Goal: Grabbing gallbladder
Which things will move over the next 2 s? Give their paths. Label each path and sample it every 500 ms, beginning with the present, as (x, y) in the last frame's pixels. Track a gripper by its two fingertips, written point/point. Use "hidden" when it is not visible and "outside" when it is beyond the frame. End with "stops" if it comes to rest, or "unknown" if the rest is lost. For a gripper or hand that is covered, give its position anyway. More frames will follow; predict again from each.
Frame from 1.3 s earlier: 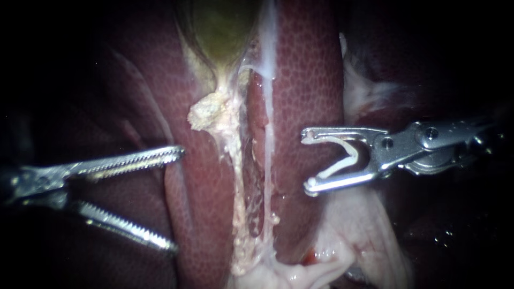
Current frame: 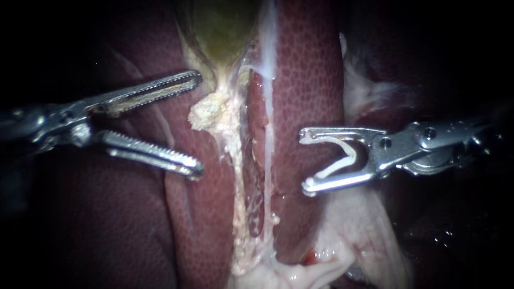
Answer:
left gripper: (200, 77)/(202, 172) (213, 83)/(222, 142) (226, 100)/(230, 109) (214, 96)/(218, 104) (181, 76)/(186, 83)

